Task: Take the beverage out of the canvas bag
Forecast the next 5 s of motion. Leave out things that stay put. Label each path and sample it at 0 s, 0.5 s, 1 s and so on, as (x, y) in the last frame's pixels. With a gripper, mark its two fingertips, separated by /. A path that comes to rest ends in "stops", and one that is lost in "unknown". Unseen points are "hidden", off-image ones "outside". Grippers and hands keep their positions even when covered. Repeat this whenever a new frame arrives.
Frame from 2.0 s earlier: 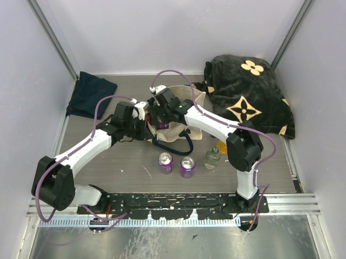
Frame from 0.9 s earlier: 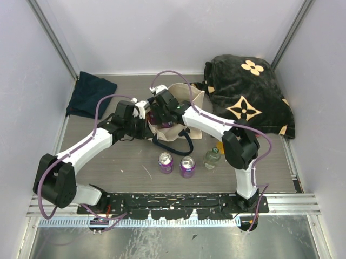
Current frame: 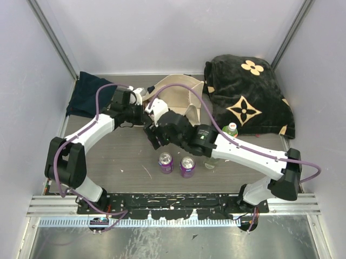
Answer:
robot's left gripper: (151, 122)/(151, 122) (152, 121)/(152, 121) (152, 121)/(152, 121) (152, 121)/(152, 121) (149, 124)/(149, 124) (145, 125)/(145, 125) (142, 126)/(142, 126) (142, 123)/(142, 123) stops
robot's right gripper: (149, 136)/(162, 126) (142, 147)/(153, 137) (146, 153)/(156, 144) (145, 143)/(160, 130) (156, 95)/(171, 90) (148, 111)/(163, 105) (146, 104)/(162, 100) (148, 102)/(163, 100) (146, 100)/(160, 99) (146, 99)/(162, 99) (148, 99)/(164, 101)

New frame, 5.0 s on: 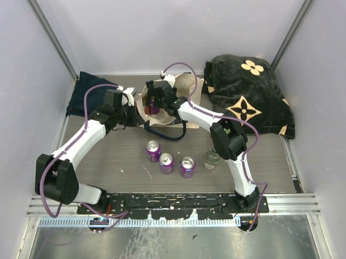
purple soda can: (154, 106) (154, 106) (152, 105) (152, 105) (151, 106) (149, 106) (149, 106) (151, 106) (154, 92) (176, 100) (196, 121)
red soda can: (146, 109) (145, 108) (145, 108) (144, 109) (143, 110) (142, 111) (142, 112) (143, 112) (141, 111) (140, 110) (139, 108)
robot's left gripper: (143, 122)/(143, 122) (143, 123)/(143, 123) (143, 122)/(143, 122) (140, 121)/(140, 121) (137, 118)/(137, 118) (137, 118)/(137, 118) (137, 118)/(137, 118) (136, 119)/(136, 119) (138, 119)/(138, 119) (141, 121)/(141, 121) (142, 120)/(142, 120)
robot's right gripper: (148, 100)/(164, 101) (149, 94)/(165, 96) (145, 94)/(161, 95) (145, 99)/(162, 98) (142, 96)/(158, 96) (141, 98)/(157, 97) (141, 101)/(155, 99) (143, 100)/(154, 99) (145, 87)/(158, 84) (163, 83)/(179, 79) (187, 118)/(202, 116)

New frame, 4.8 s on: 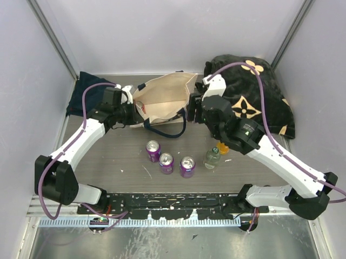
purple soda can: (197, 114) (195, 136) (197, 138) (197, 135) stops
robot's left gripper: (142, 120)/(142, 120) (143, 118)/(143, 118) (142, 118)/(142, 118) (141, 117)/(141, 117) (136, 118)/(136, 118) (134, 120)/(134, 120) (135, 122)/(135, 122) (135, 123)/(135, 123) (135, 122)/(135, 122) (136, 121)/(136, 121) (138, 121)/(138, 121)
robot's right gripper: (188, 106)/(203, 104) (189, 128)/(202, 127) (193, 129)/(205, 130) (189, 124)/(208, 125) (162, 88)/(174, 86) (147, 105)/(161, 100) (136, 112)/(152, 106) (134, 117)/(149, 109) (131, 115)/(145, 106) (131, 114)/(140, 107) (137, 111)/(147, 104)

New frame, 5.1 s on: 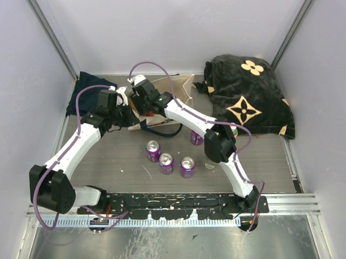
cream canvas bag: (159, 103) (162, 101) (161, 95) stops
red soda can: (146, 108) (159, 91) (175, 119) (183, 137) (181, 144) (180, 144) (179, 143) stops
robot's left gripper: (138, 121)/(138, 121) (138, 117)/(138, 117) (139, 107)/(139, 107) (134, 107)/(144, 105) (129, 103)/(144, 100) (125, 102)/(140, 100) (121, 102)/(136, 99) (111, 100)/(128, 98) (94, 102)/(114, 99) (80, 110)/(101, 106) (73, 117)/(95, 112)
robot's right gripper: (140, 108)/(150, 102) (153, 84)/(168, 78) (171, 112)/(184, 105) (178, 132)/(190, 126) (176, 141)/(189, 136) (173, 139)/(185, 134) (172, 143)/(188, 136) (170, 117)/(190, 111) (239, 83)/(260, 90) (270, 96)/(288, 109) (280, 105)/(296, 121)

